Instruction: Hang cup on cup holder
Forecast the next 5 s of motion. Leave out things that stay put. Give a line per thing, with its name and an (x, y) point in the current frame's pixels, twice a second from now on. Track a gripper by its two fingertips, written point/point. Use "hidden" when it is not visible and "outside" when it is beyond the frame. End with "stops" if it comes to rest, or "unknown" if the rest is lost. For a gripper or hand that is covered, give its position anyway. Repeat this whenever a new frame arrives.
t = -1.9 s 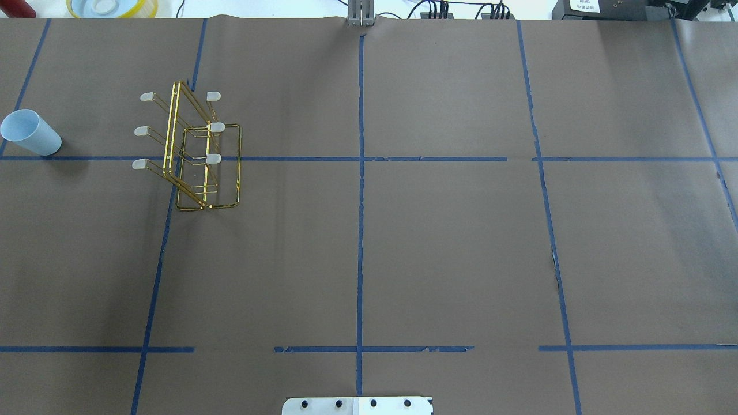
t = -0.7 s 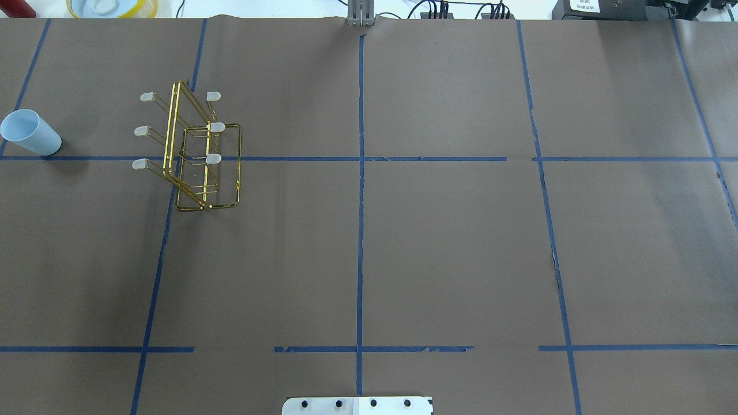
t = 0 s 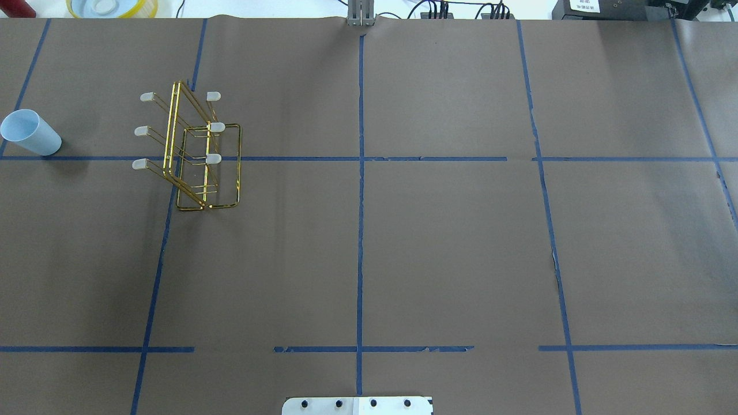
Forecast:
robot's left gripper: outside outside outside outside outside outside/(8, 121) outside/(41, 135) (20, 161)/(62, 154) (12, 158)/(55, 151) (9, 135)/(51, 126) (7, 136)/(50, 127)

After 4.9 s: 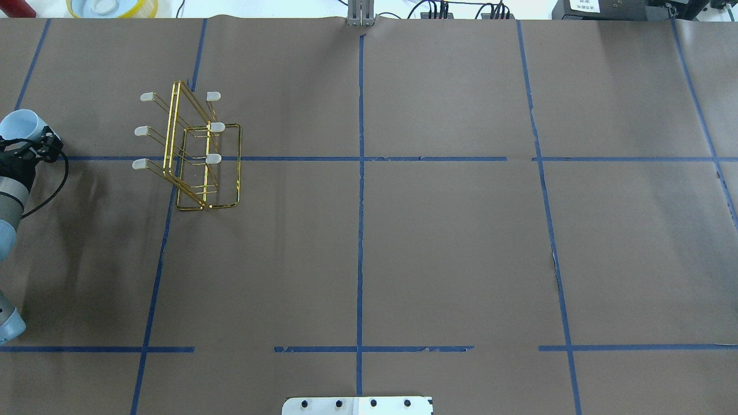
light blue cup: (31, 133) (31, 133) (31, 133) (30, 133) (30, 129) (32, 107) (19, 81) (5, 68) hidden hidden (3, 73)
robot's left gripper: (6, 135)/(50, 127) (10, 137)/(54, 128) (13, 137)/(55, 129) (17, 138)/(58, 130) (23, 137)/(57, 130) (24, 112)/(57, 111) (22, 81)/(59, 90) outside outside outside outside

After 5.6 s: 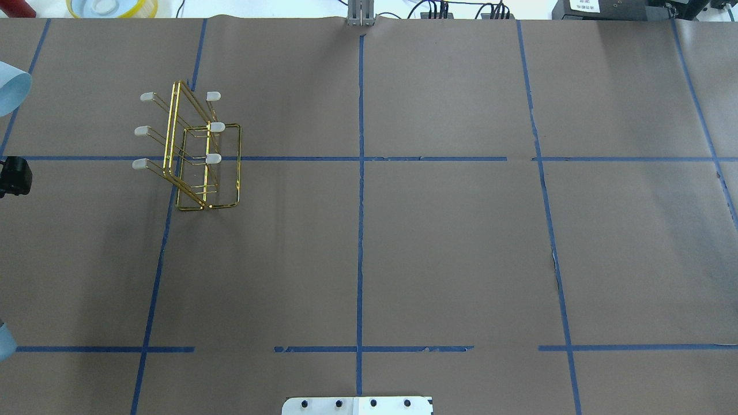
light blue cup: (6, 89) (22, 116) (38, 143) (60, 153) (85, 155) (100, 155) (100, 151) (107, 150) (116, 150) (123, 152) (129, 154)
robot's left gripper: outside outside (28, 111)/(21, 125) (54, 132)/(37, 144) (86, 135)/(62, 145) (108, 138)/(83, 147) (102, 130)/(76, 141) (115, 132)/(89, 142) (117, 130)/(90, 140) (130, 132)/(103, 141) (136, 135)/(109, 144)

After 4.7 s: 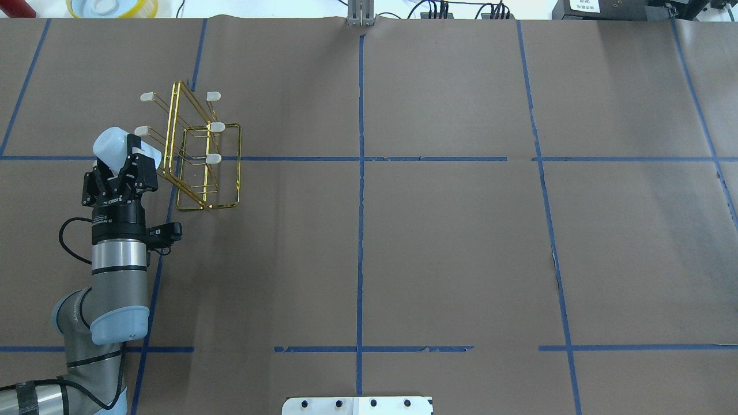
light blue cup: (127, 153) (131, 155) (140, 165) (150, 175) stops
robot's left gripper: (133, 133)/(106, 143) (139, 136)/(112, 145) (141, 137)/(112, 146) (146, 137)/(109, 149) (138, 112)/(110, 130) (119, 84)/(126, 112) (111, 75)/(148, 109) (134, 89)/(188, 122) (170, 108)/(217, 130) (141, 79)/(179, 103) (36, 53)/(69, 75)

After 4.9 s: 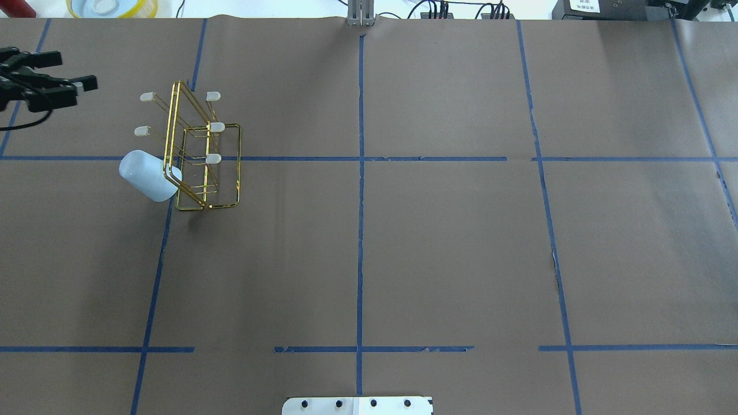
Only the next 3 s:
robot's left gripper: (65, 57)/(99, 80) outside outside outside outside outside outside

